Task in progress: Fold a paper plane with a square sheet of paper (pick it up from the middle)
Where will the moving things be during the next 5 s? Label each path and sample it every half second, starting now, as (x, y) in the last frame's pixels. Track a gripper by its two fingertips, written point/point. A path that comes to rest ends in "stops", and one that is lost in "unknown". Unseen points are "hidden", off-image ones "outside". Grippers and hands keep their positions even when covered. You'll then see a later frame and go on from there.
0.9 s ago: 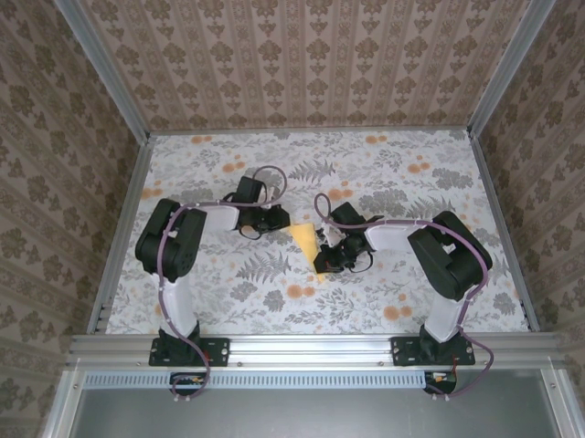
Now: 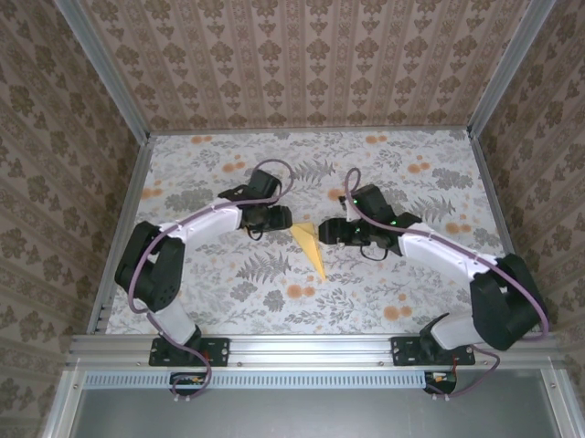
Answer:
yellow paper plane: (308, 245) (308, 245) (309, 244) (314, 241) (320, 239) (321, 240) (318, 246) stops
robot's left gripper: (268, 225)/(285, 222) (290, 236)/(311, 234) (296, 243)/(309, 241) (300, 243)/(302, 243) (304, 226)/(305, 226) (311, 237)/(311, 237) (306, 244)/(306, 243) stops
robot's right gripper: (320, 235)/(338, 236) (354, 228)/(377, 233) (357, 229)/(380, 234) (357, 228)/(379, 234) (351, 222)/(371, 227) (329, 242)/(342, 245) (316, 248)/(325, 249) (316, 249)/(327, 250) (313, 255)/(326, 256) (312, 261)/(325, 261) (322, 258)/(325, 258)

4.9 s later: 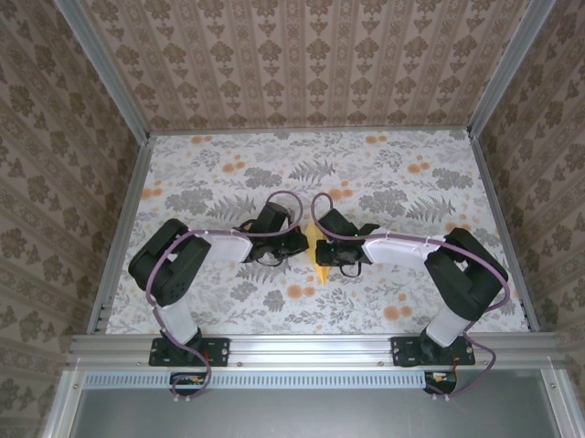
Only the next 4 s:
yellow paper plane: (318, 247) (327, 247) (323, 240) (319, 233) (319, 214) (321, 211) stops
robot's left gripper: (306, 246)/(307, 245) (278, 241)/(294, 236) (256, 247)/(283, 237) (249, 250)/(277, 239) (240, 250)/(268, 238) (237, 251)/(266, 239) (218, 224)/(248, 212) (162, 221)/(194, 207) (154, 233)/(186, 223)
robot's right gripper: (320, 258)/(324, 258) (329, 255)/(332, 255) (327, 259)/(333, 258) (328, 254)/(330, 254) (320, 221)/(321, 221) (322, 220)/(326, 220) (317, 207)/(334, 207) (380, 181)/(416, 188) (411, 210)/(444, 218)

